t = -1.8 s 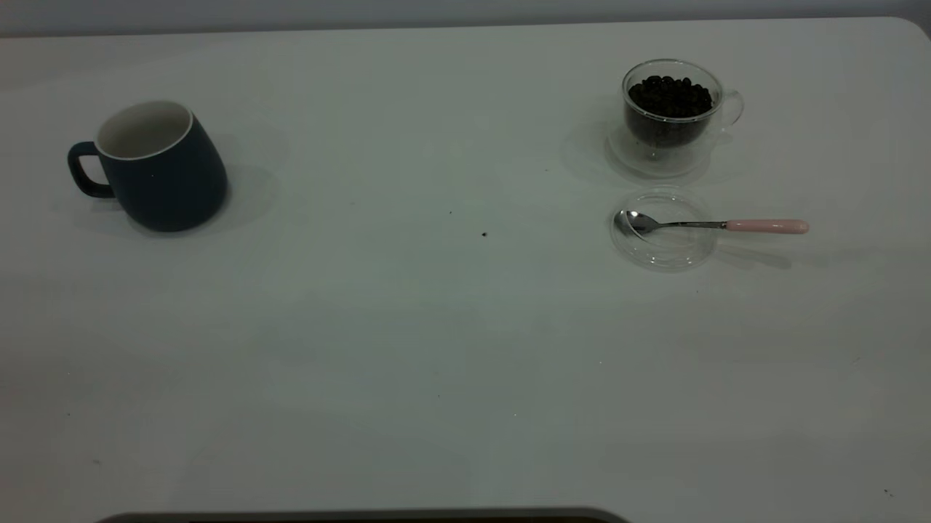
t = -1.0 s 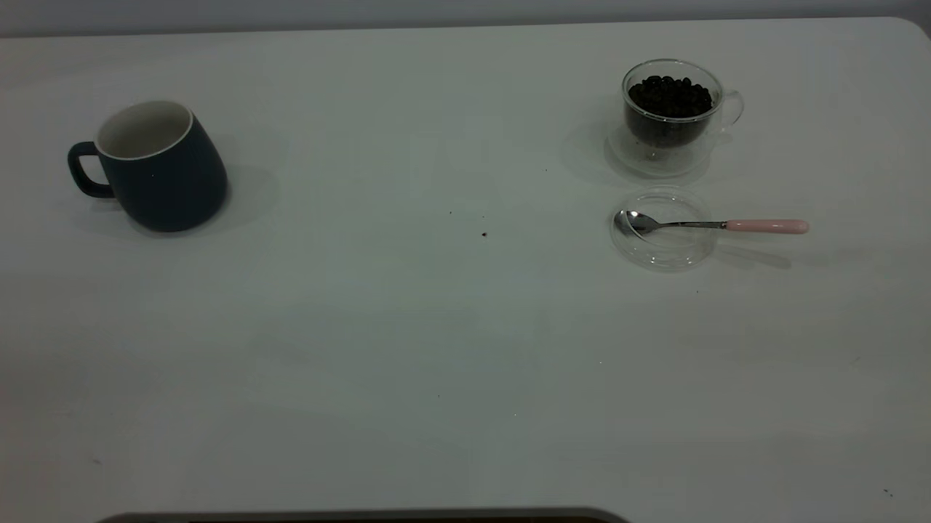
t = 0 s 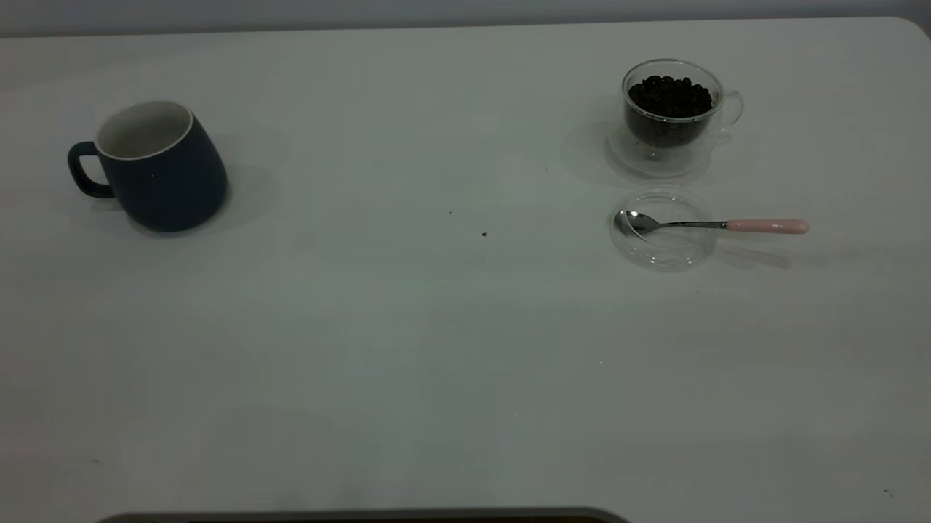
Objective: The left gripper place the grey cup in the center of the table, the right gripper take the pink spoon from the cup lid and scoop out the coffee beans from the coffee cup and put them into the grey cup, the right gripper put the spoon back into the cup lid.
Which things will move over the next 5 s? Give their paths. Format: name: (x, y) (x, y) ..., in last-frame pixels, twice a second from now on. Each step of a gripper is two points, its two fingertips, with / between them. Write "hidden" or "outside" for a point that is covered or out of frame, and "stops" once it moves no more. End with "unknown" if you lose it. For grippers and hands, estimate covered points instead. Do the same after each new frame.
dark grey mug: (157, 166) (157, 166) (157, 166) (157, 166) (160, 164) (164, 163) (167, 161) (267, 163) (372, 166) (399, 168) (402, 167)
robot's left gripper: outside outside outside (18, 99)/(68, 112) (39, 90)/(60, 119) (72, 125)/(75, 159) (112, 151)/(103, 188) (227, 131)/(218, 172) (330, 166)/(324, 208) (342, 165)/(337, 207) (230, 58)/(229, 94)

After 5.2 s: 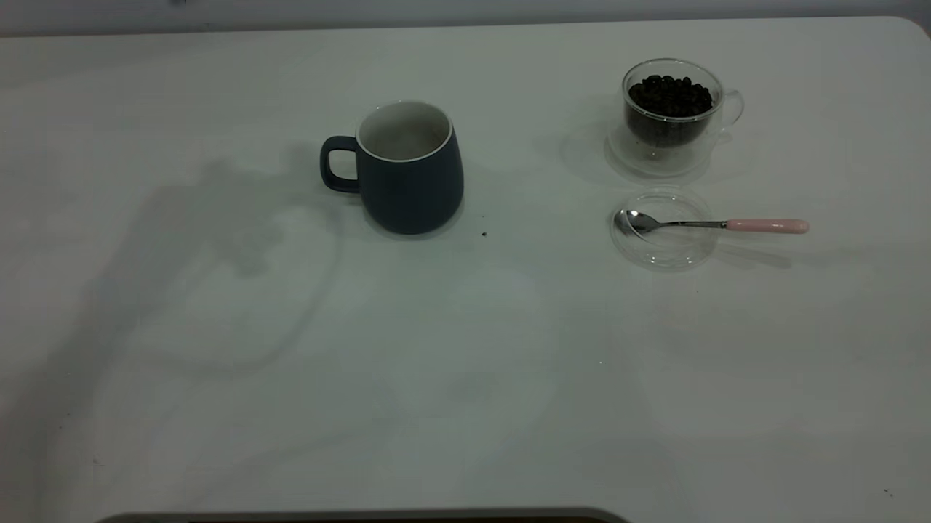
robot's right gripper: outside outside outside outside outside outside outside outside outside (930, 63)/outside (833, 82)/(895, 82)

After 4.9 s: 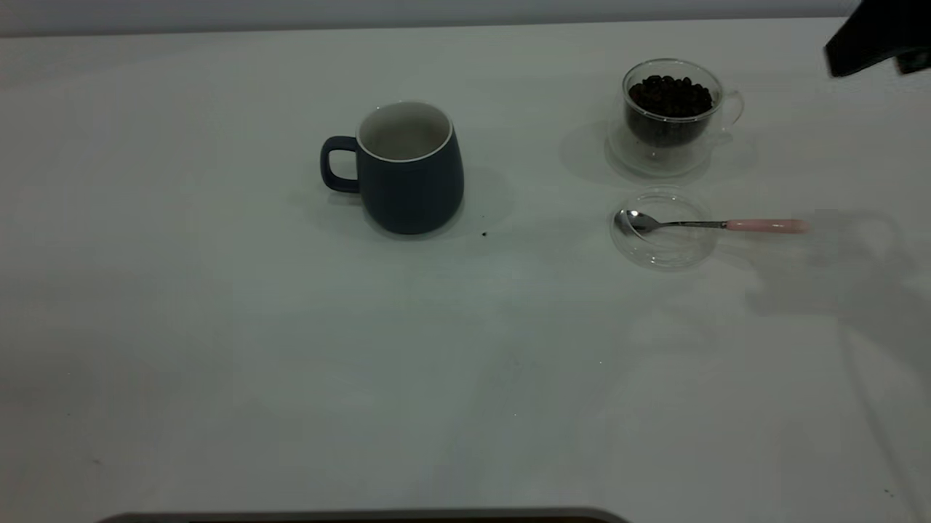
pink-handled spoon: (710, 225) (710, 225) (710, 225) (710, 225) (709, 224) (707, 220) (718, 200) (751, 80) (754, 68) (733, 96) (737, 100)
robot's right gripper: (838, 59)/(903, 58) (882, 147)/(930, 172) (827, 183)/(851, 224) (776, 207)/(793, 250) (740, 210)/(758, 252) (745, 231)/(752, 246) (754, 229)/(757, 235) (804, 98)/(807, 103) (808, 65)/(812, 70) (754, 108)/(758, 113) (779, 103)/(783, 109)

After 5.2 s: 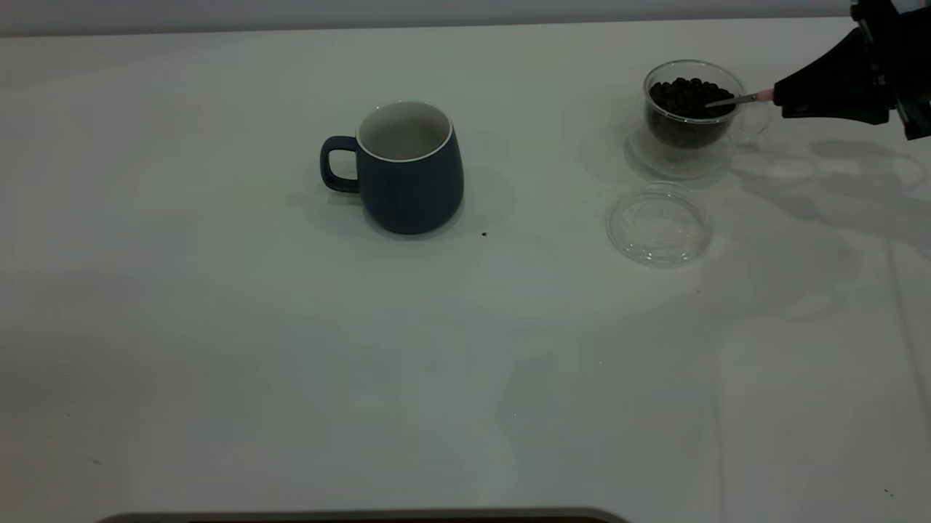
pink-handled spoon: (743, 99) (713, 99) (727, 92) (734, 87) (745, 86) (758, 66) (761, 43) (654, 56) (537, 73) (488, 92) (476, 83)
glass cup of coffee beans: (692, 118) (667, 117) stops
robot's right gripper: (779, 102)/(783, 109) (736, 100)/(740, 106) (766, 94)/(770, 101) (764, 93)/(768, 100) (783, 90)/(786, 99) (795, 73)/(797, 82) (803, 48)/(804, 58) (709, 58)/(711, 68) (579, 62)/(582, 72) (515, 90)/(520, 98) (503, 97)/(509, 99)

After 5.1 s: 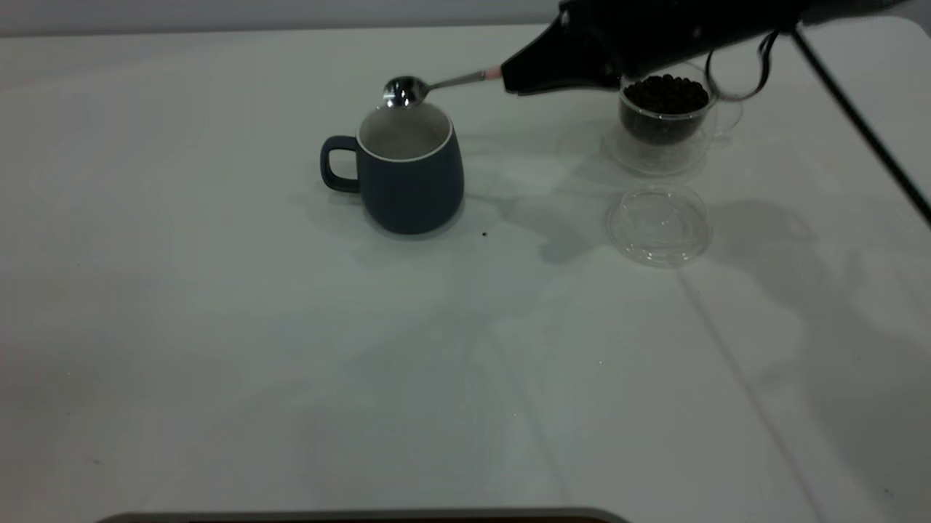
pink-handled spoon: (474, 78) (582, 23) (749, 126) (723, 199) (715, 211) (707, 224) stops
robot's right gripper: (508, 76)/(514, 78) outside (803, 134)/(808, 140) (762, 199)/(767, 205) (745, 219)/(750, 225) (739, 218)/(757, 237) (752, 203)/(787, 227) (735, 125)/(789, 132) outside outside outside

